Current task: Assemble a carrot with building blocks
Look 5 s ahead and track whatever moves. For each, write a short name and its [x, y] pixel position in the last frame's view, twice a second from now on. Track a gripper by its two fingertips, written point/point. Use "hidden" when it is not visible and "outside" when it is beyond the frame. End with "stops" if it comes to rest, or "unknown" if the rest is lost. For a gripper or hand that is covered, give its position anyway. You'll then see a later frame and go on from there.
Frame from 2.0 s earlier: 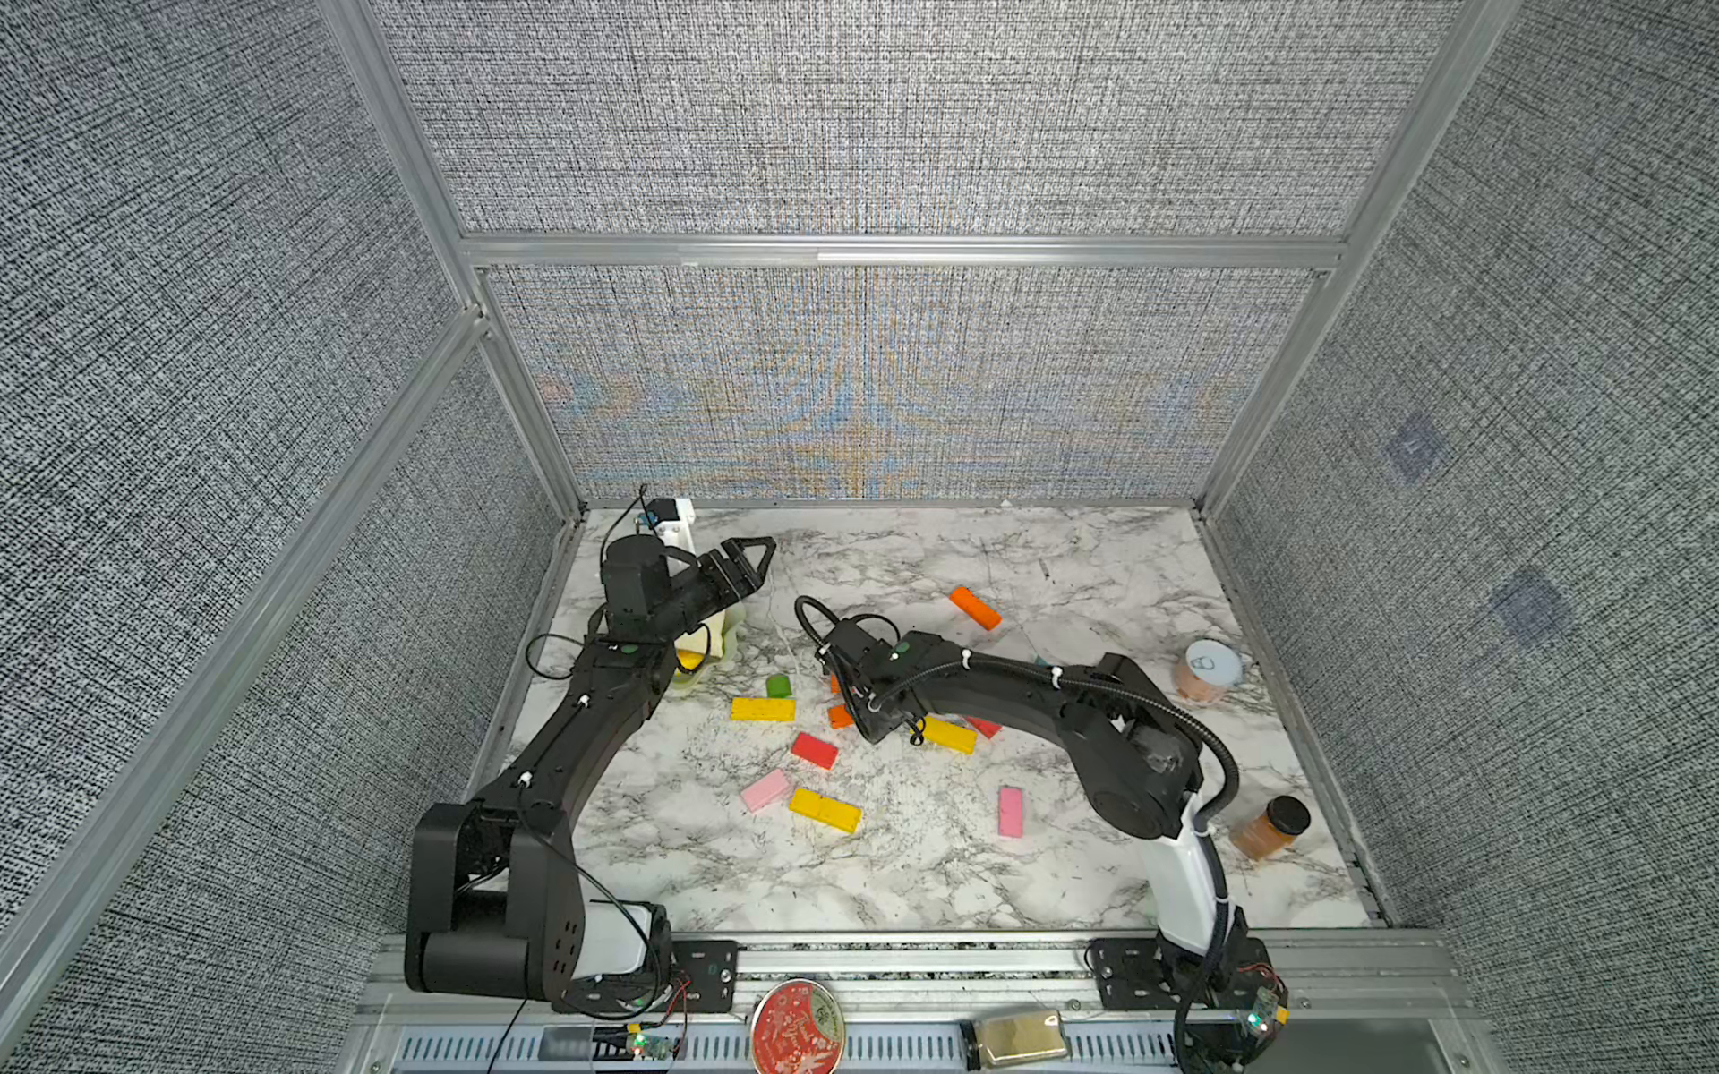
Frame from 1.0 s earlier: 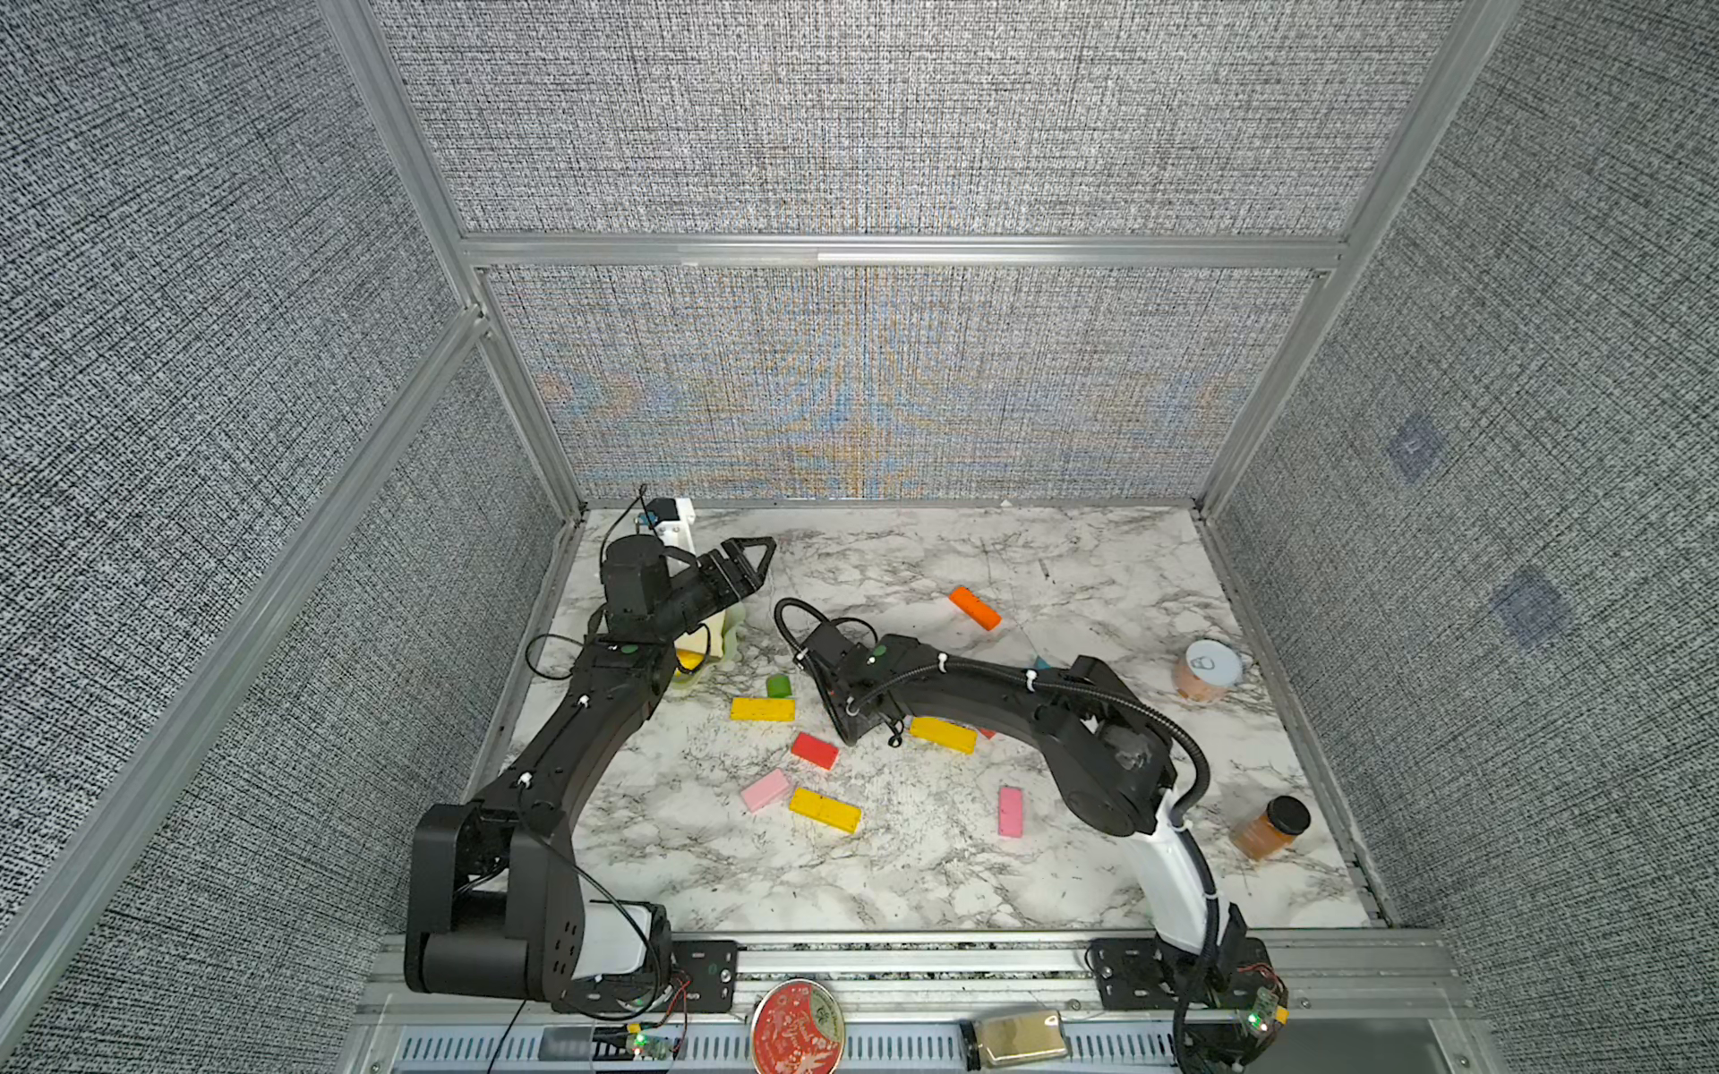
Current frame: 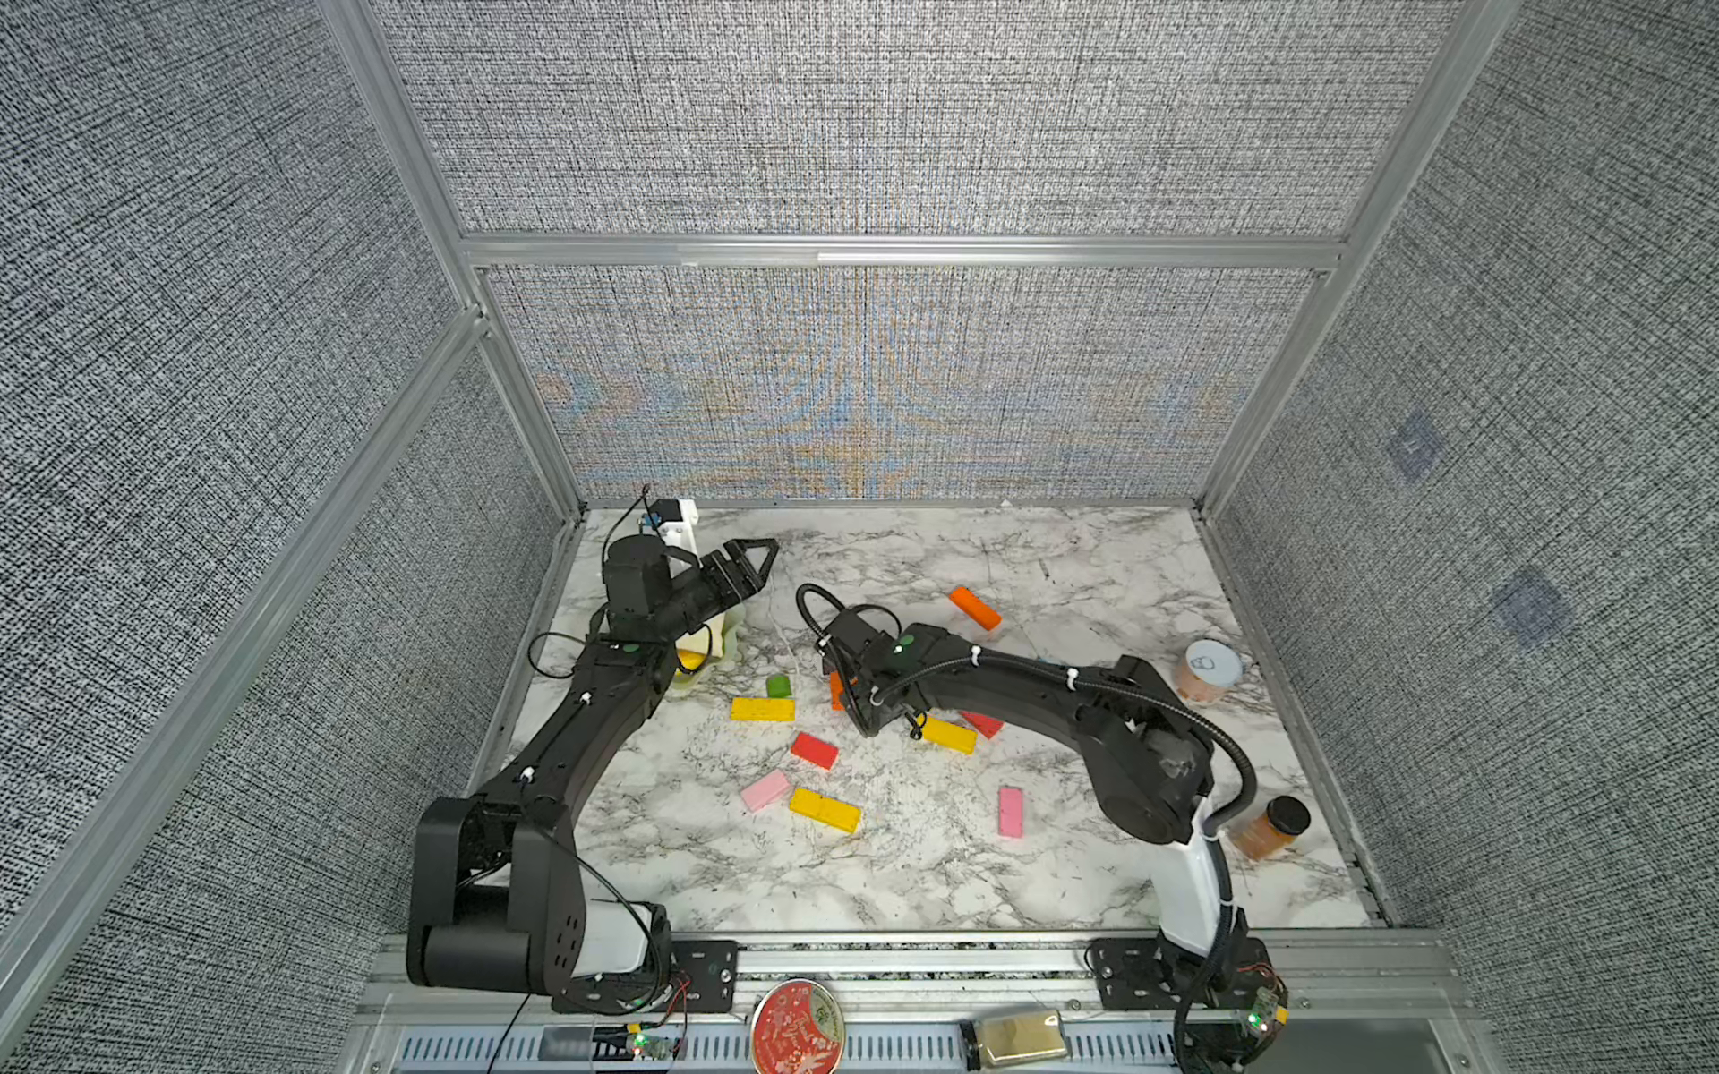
orange rectangular block: [975, 607] [975, 607] [975, 607] [975, 607] [975, 607] [975, 607] [975, 607] [975, 607] [975, 609] [960, 592] [889, 716]
robot's right gripper: [866, 708]/[905, 682] [862, 717]/[904, 705] [859, 715]/[900, 708] [852, 713]/[893, 706] [849, 709]/[890, 703] [900, 644]/[943, 637] [978, 604]/[1020, 595] [971, 611]/[1001, 602] [972, 617]/[986, 613] [960, 609]/[973, 604] [900, 741]/[909, 729]

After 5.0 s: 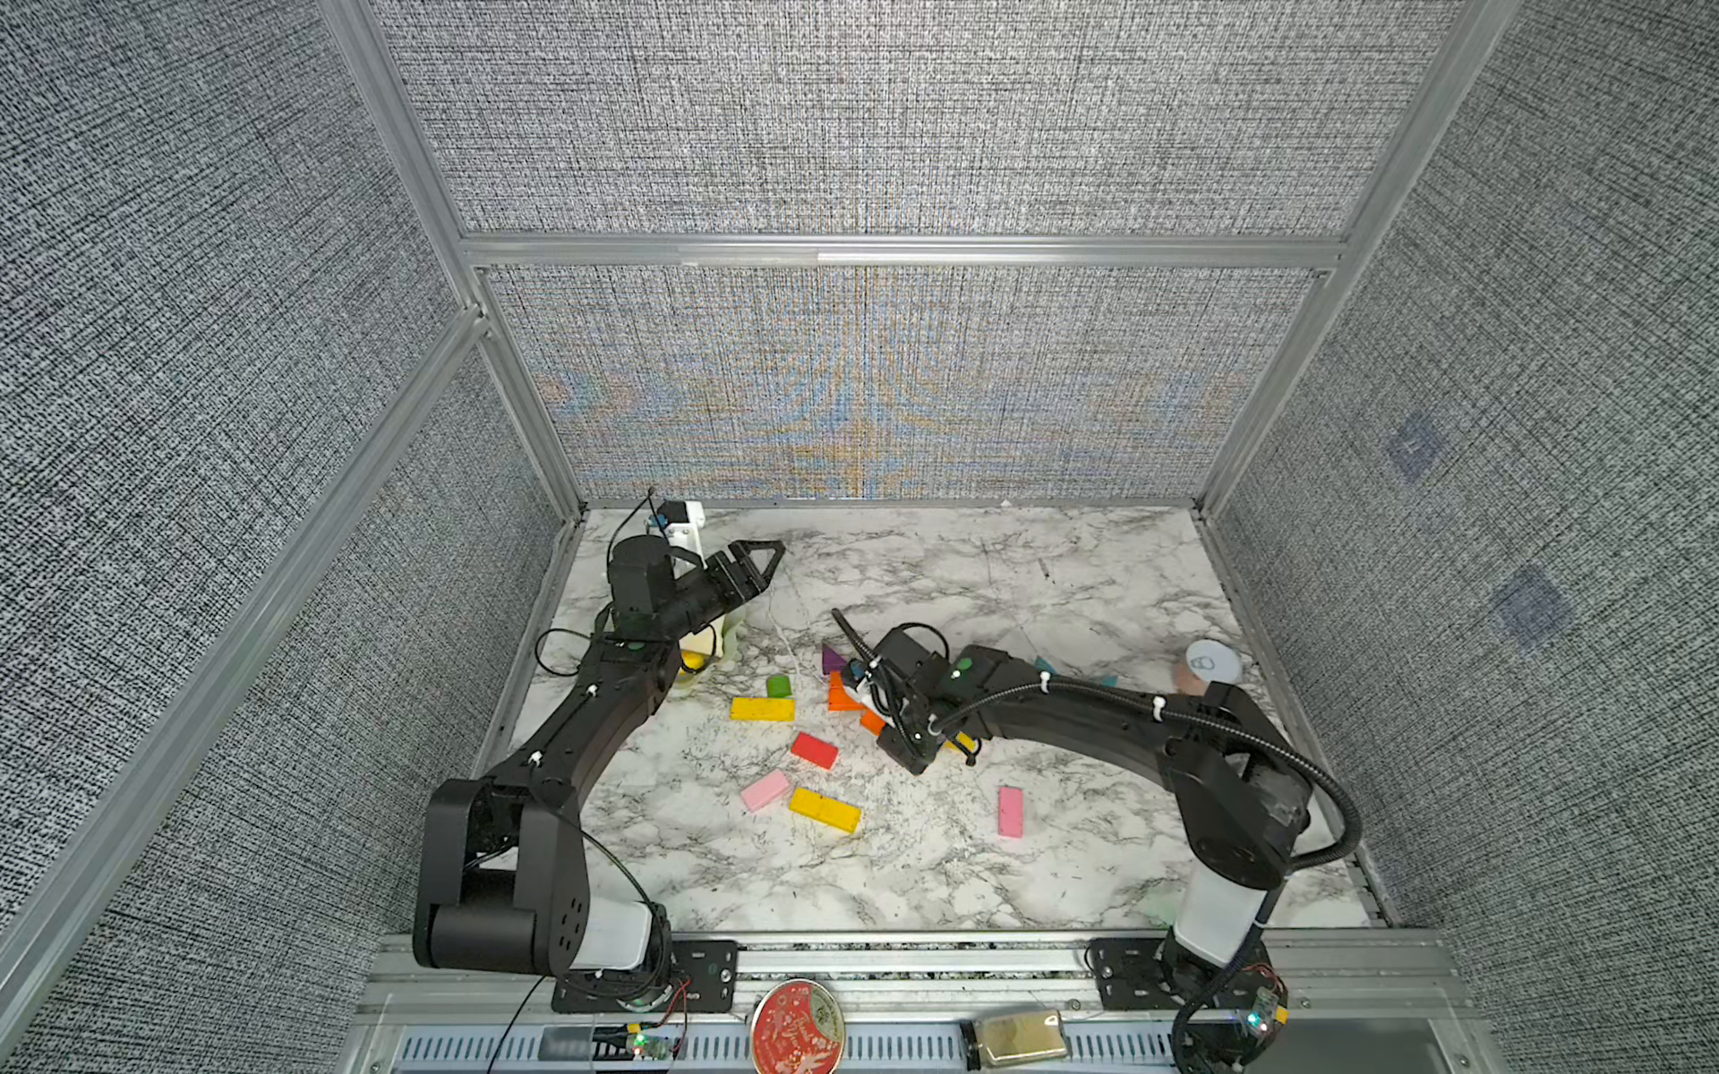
robot's right gripper: [898, 746]/[907, 733] [871, 761]/[879, 748] [866, 759]/[885, 731] [875, 759]/[895, 732] [872, 737]/[894, 713] [859, 735]/[889, 705] [858, 727]/[890, 697] [846, 721]/[880, 692] [821, 716]/[859, 686] [828, 713]/[865, 683] [816, 746]/[834, 724]

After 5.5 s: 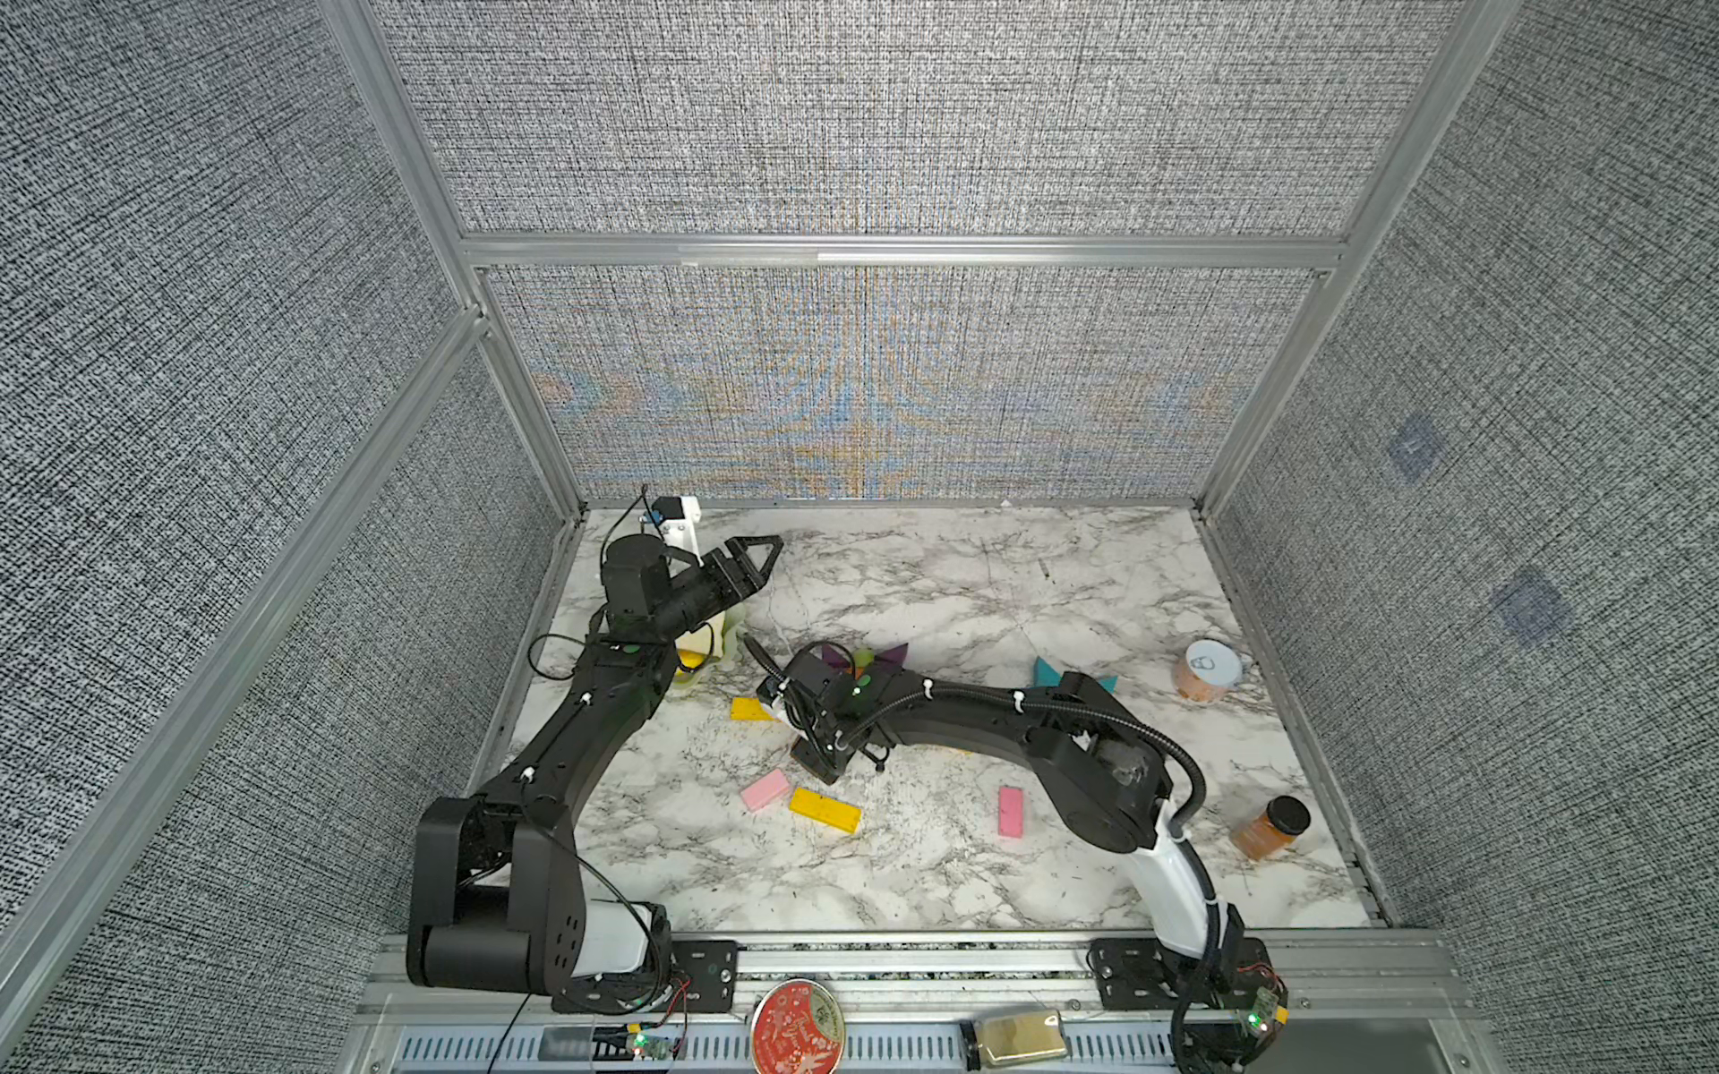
robot's left gripper: [751, 559]/[780, 542] [751, 559]/[780, 541] [803, 584]/[830, 568] [810, 590]/[838, 573] [804, 580]/[833, 566] stops
robot's right gripper: [808, 766]/[825, 742] [823, 754]/[833, 740] [879, 761]/[889, 748] [864, 764]/[874, 751] [864, 775]/[885, 748] [881, 767]/[903, 741] [879, 751]/[897, 731] [872, 754]/[889, 735] [869, 751]/[888, 731] [863, 749]/[887, 725] [872, 715]/[899, 694]

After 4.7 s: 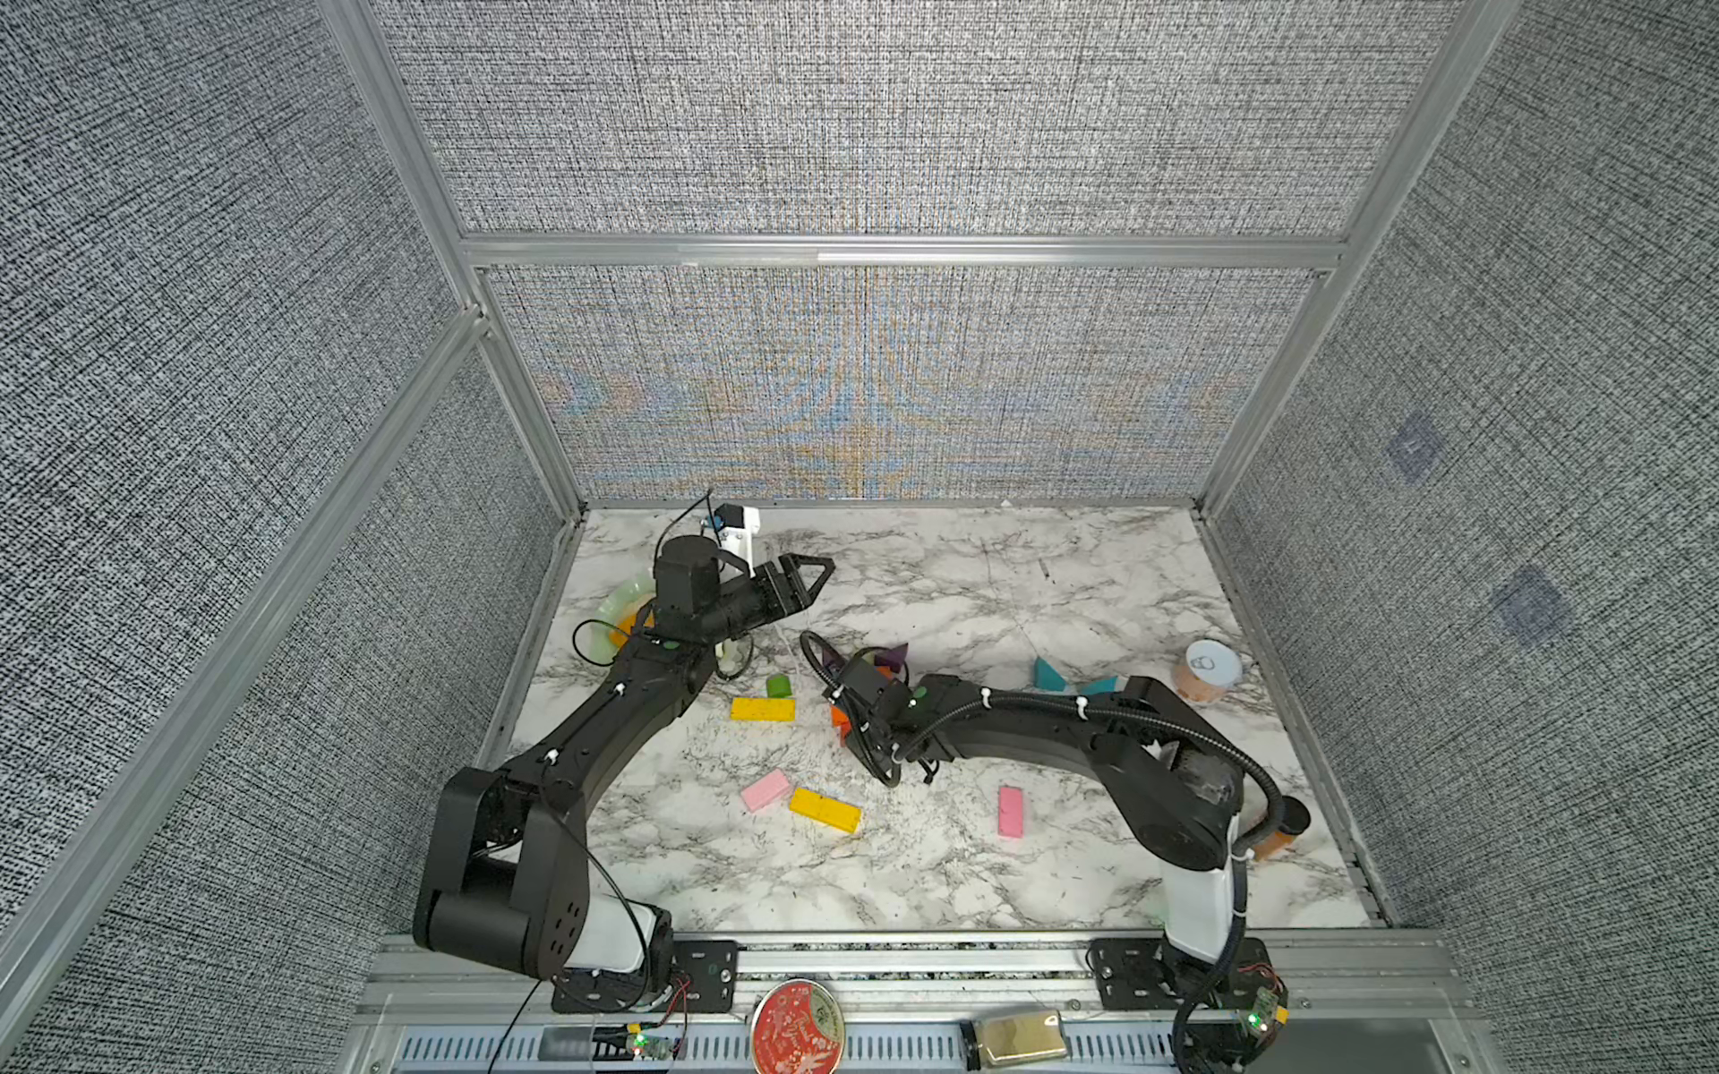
red rectangular block: hidden [980, 717] hidden hidden hidden hidden hidden hidden hidden hidden [862, 773]
robot's left gripper: [801, 578]/[832, 564] [801, 577]/[832, 564] [802, 578]/[832, 565] [801, 578]/[832, 565] [791, 572]/[823, 560] [753, 562]/[789, 547] stops
robot's right gripper: [863, 746]/[887, 722] [934, 708]/[960, 694] [970, 721]/[997, 710] [980, 712]/[994, 707] [964, 685]/[979, 678] [874, 732]/[887, 720] [854, 783]/[864, 768] [856, 783]/[866, 769] [852, 782]/[870, 758] [850, 783]/[878, 748] [867, 785]/[902, 749]

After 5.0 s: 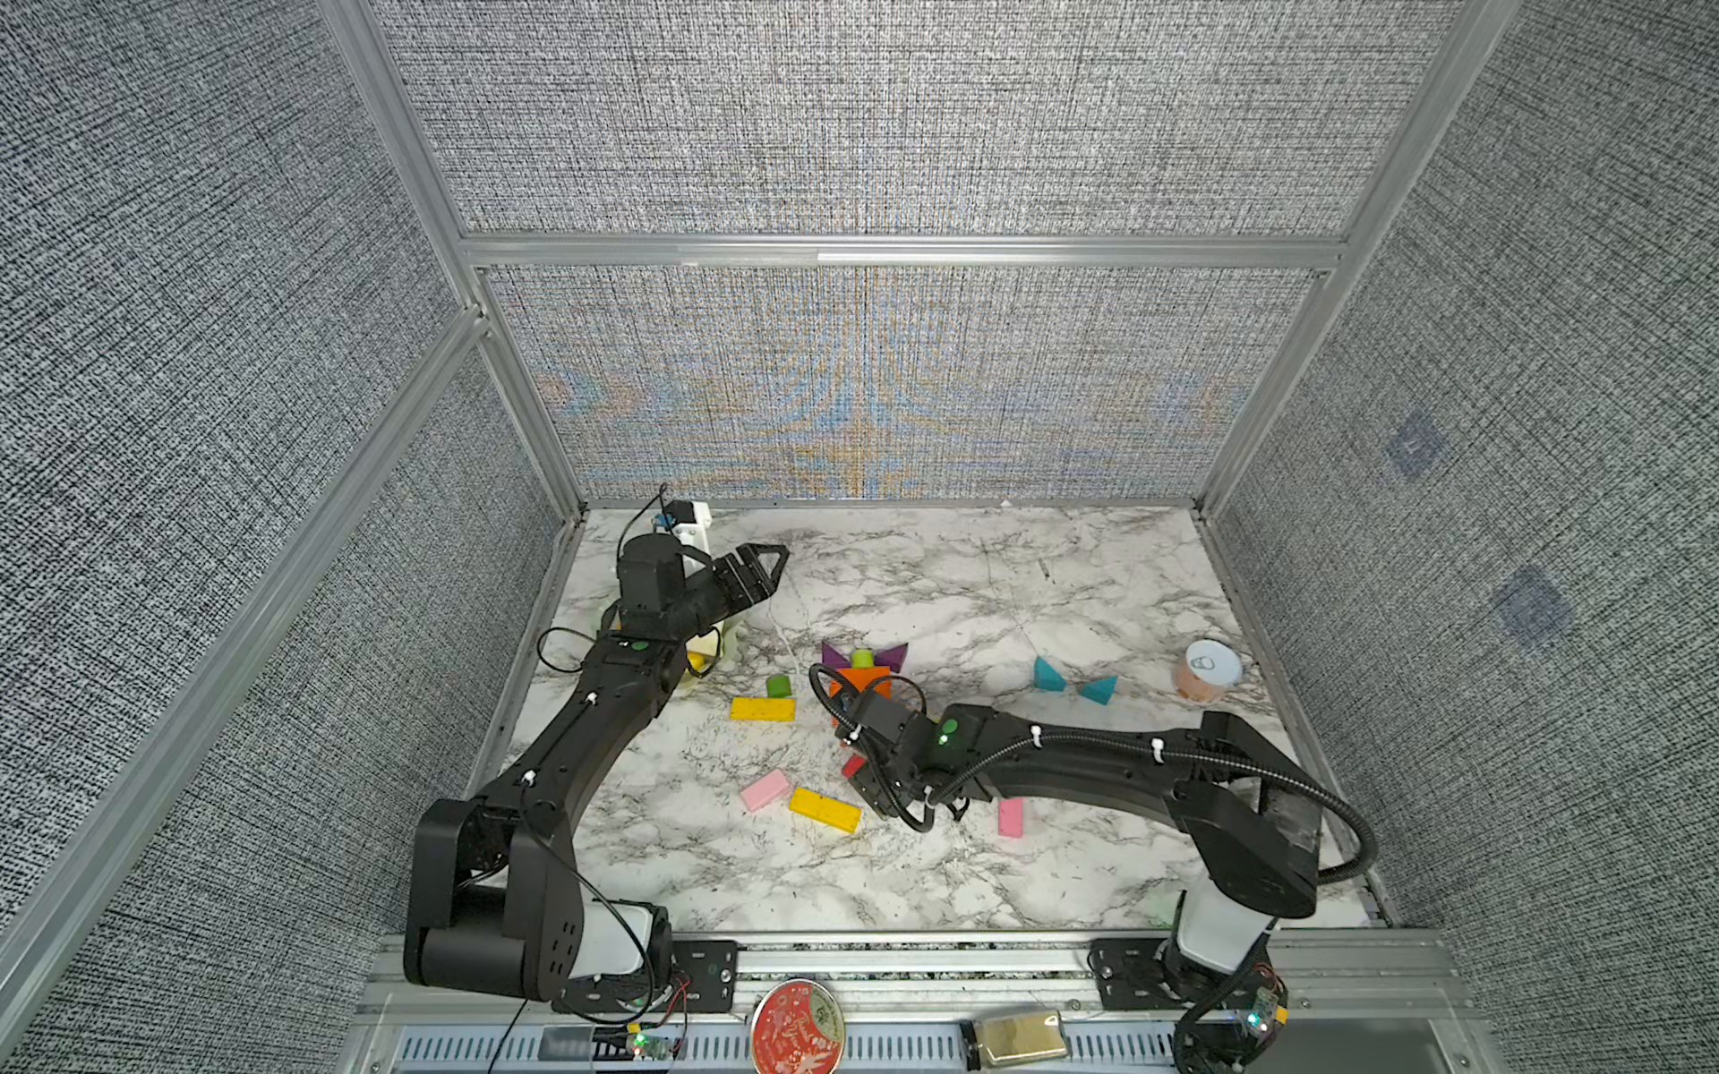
robot's right gripper: [867, 785]/[902, 749] [883, 795]/[916, 765] [890, 797]/[908, 783] [892, 795]/[908, 784] [884, 800]/[901, 789] [867, 821]/[893, 802] [882, 796]/[898, 787] [880, 783]/[896, 774] [876, 777]/[898, 765] stops

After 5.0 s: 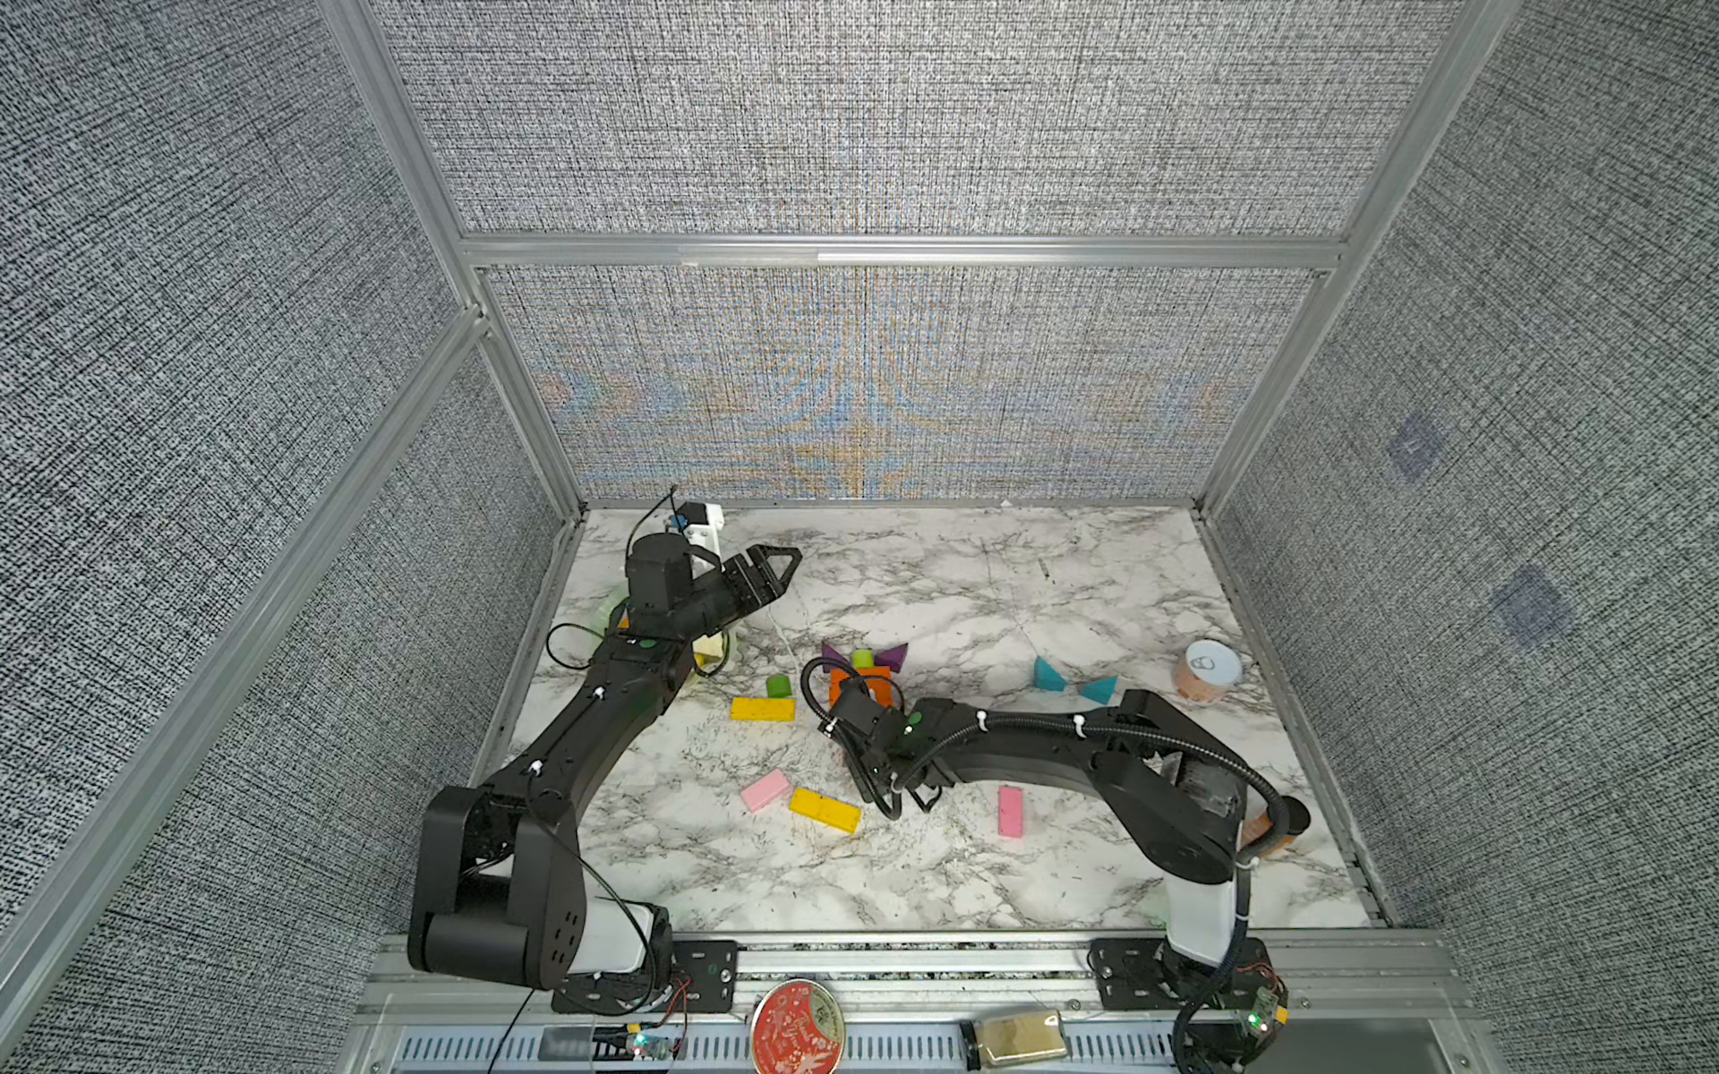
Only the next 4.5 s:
robot's left gripper: [768, 572]/[799, 554] [770, 572]/[800, 554] [771, 572]/[801, 555] [776, 571]/[805, 554] [794, 582]/[821, 565] stops
robot's right gripper: [864, 771]/[893, 755] [880, 772]/[908, 756] [879, 768]/[907, 752] [885, 747]/[914, 731] [1004, 678]/[1036, 674] [1032, 659]/[1072, 659] [1025, 676]/[1057, 674] [1032, 678]/[1048, 677] [981, 664]/[995, 659] [944, 667]/[956, 659]

